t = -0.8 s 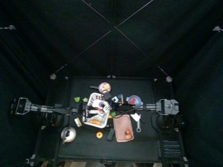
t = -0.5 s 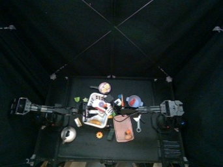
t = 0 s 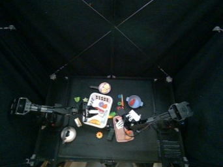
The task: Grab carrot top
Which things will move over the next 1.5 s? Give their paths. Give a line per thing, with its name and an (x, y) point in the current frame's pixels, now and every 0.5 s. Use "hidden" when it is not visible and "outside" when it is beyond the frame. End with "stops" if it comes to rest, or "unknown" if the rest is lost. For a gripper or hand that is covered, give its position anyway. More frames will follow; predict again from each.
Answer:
robot's right gripper: (118, 116) (127, 128) (126, 133) (127, 133)

